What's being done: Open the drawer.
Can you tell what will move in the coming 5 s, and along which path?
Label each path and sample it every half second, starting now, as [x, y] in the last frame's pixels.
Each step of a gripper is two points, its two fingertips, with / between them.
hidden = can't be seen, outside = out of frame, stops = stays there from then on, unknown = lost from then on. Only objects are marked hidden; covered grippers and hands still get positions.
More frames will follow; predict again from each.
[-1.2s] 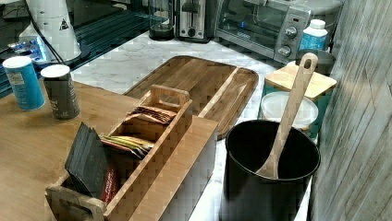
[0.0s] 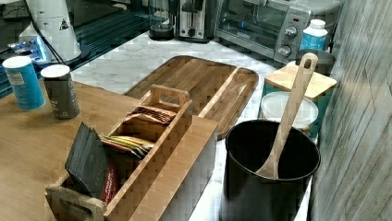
robot gripper: outside outside [152, 60]/[180, 54] [147, 82]/[172, 72] [146, 95]/[169, 85] [145, 107]/[166, 96] [145, 113]/[165, 103] [146, 113]/[166, 103] [148, 113]/[168, 104] [151, 110]/[171, 101] [163, 97]/[182, 88]

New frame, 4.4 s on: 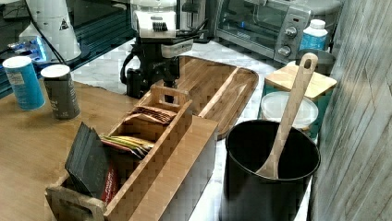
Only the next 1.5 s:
wooden drawer: hidden hidden [136, 105] [150, 92]
robot gripper: [149, 113]/[168, 104] [160, 100]/[180, 91] [171, 88]/[190, 79] [180, 79]/[198, 70]

